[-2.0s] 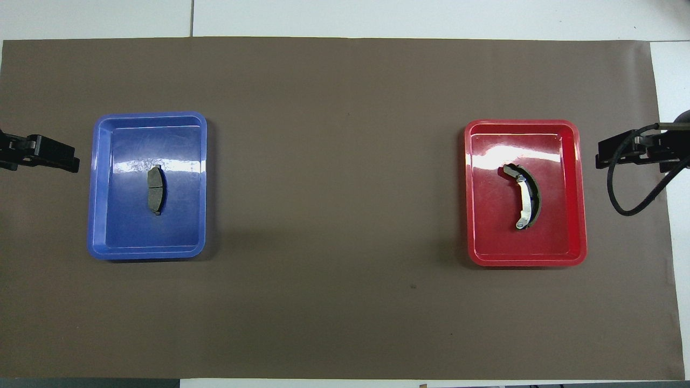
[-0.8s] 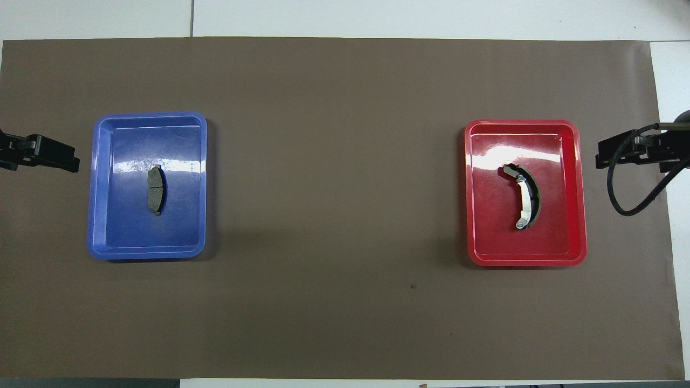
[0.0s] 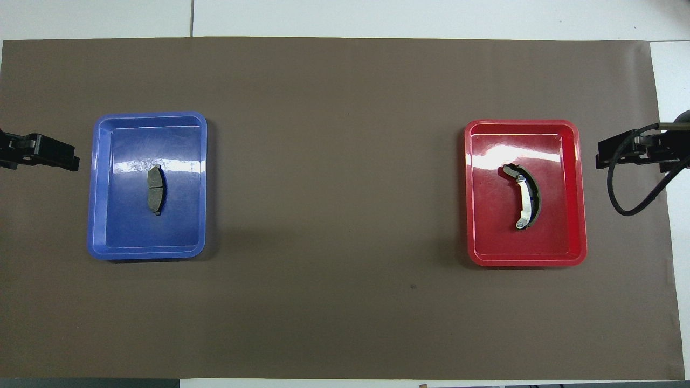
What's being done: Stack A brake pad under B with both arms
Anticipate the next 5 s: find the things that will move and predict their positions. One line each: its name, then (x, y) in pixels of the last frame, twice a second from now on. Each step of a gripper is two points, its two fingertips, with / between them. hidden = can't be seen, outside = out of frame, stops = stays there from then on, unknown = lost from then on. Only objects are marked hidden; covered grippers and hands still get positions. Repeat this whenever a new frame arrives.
small grey brake pad: (155, 190) (155, 190) (155, 190) (155, 190) (155, 190) (154, 190) (162, 179) (236, 183) (307, 187) (325, 188) (325, 188)
robot's left gripper: (68, 161)/(9, 160) (89, 158)/(34, 156) (131, 173)/(86, 171) (160, 180)/(120, 179) (167, 183)/(131, 183) (160, 183)/(144, 183) (158, 173)/(141, 172) (248, 177)/(231, 175) (321, 180)/(305, 180) (331, 180)/(313, 181) (296, 164)/(255, 166)
robot's right gripper: (662, 165)/(601, 162) (662, 165)/(601, 162) (662, 165)/(601, 162) (661, 166)/(601, 162) (661, 166)/(600, 162) (661, 166)/(600, 162) (660, 166)/(600, 162) (602, 174)/(553, 173) (555, 190)/(515, 192) (547, 191)/(510, 193) (535, 192)/(515, 193)

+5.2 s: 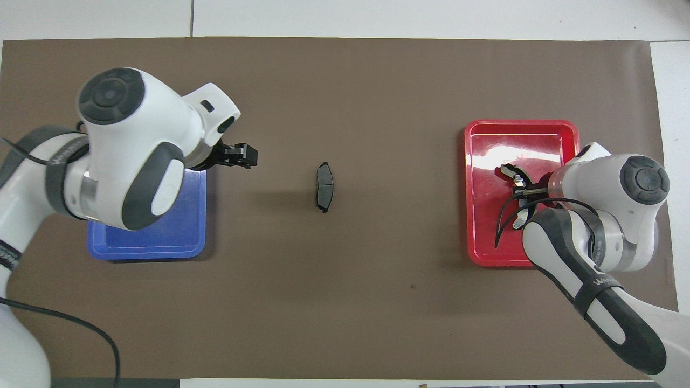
curved black and silver brake shoe: (522, 195) (492, 186) (415, 181) (345, 189) hidden (327, 191) stops
robot's left gripper: (245, 160)/(201, 160) (112, 170)/(64, 166) (57, 183)/(0, 179) (52, 183)/outside stops
robot's right gripper: (533, 192)/(516, 193) (527, 173)/(509, 175) (421, 178)/(403, 179) (362, 180)/(345, 180) (345, 190)/(328, 190) (341, 188)/(325, 188) (344, 188)/(327, 187) (342, 188)/(326, 187) (361, 178)/(323, 175) (484, 130)/(439, 121) (614, 147)/(558, 140)

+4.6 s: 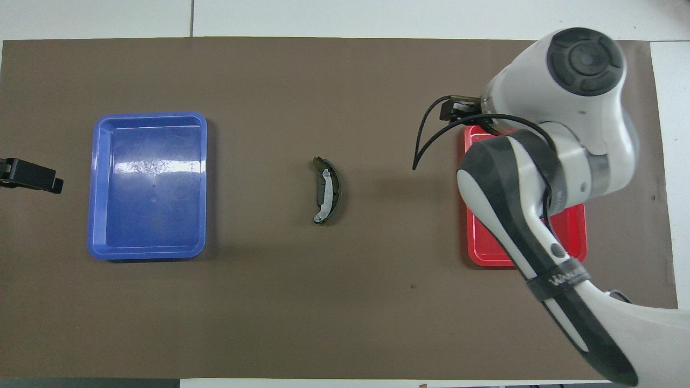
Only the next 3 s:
robot's right gripper: (501, 129)/(455, 120) (624, 153)/(567, 146) (665, 175)/(603, 168) (658, 174)/(597, 168) (658, 169)/(595, 166) (671, 167)/(609, 163) (669, 163)/(607, 161)

